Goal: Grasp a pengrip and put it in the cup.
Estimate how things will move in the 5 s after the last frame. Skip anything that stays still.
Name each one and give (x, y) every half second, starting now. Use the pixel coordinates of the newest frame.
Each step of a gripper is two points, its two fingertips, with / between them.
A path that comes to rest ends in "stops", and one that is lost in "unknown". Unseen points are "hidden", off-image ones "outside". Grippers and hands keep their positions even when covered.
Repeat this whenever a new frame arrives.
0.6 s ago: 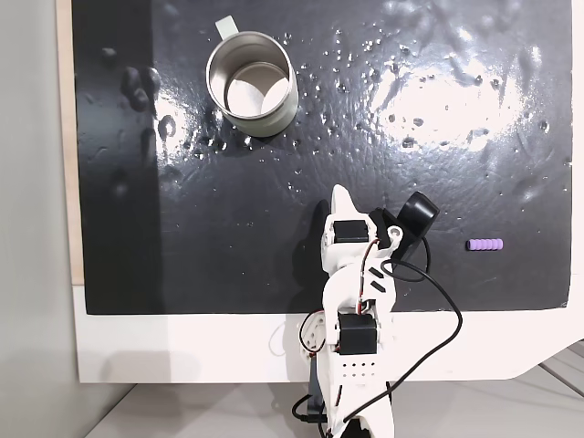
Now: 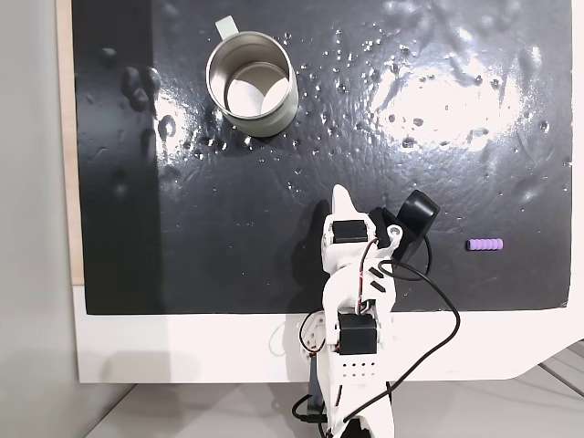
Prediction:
purple pen grip: (485, 245) (485, 245) (485, 245) (485, 245) (485, 245) (485, 245) (485, 245) (485, 245) (511, 240) (519, 206) (450, 131)
gripper: (345, 191)/(345, 191) (354, 196)/(354, 196) (405, 230)/(405, 228) (515, 258)/(528, 226) (503, 262)/(511, 227) (499, 263)/(506, 231) (492, 250)/(495, 223) (487, 249)/(488, 245) (510, 245)/(510, 244) (540, 218)/(540, 217) (467, 131)/(468, 130)

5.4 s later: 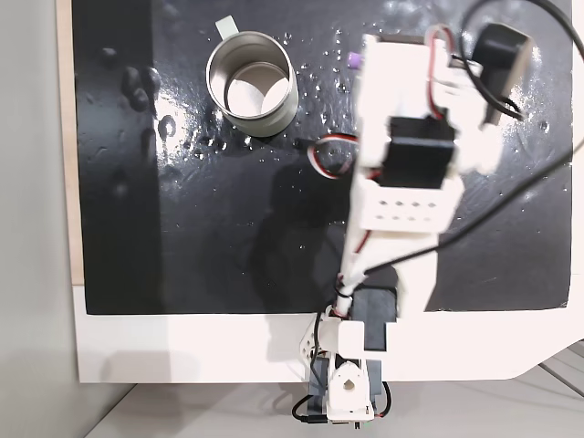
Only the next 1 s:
gripper: (378, 66)/(379, 64) (271, 58)/(271, 56) (247, 66)/(234, 23)

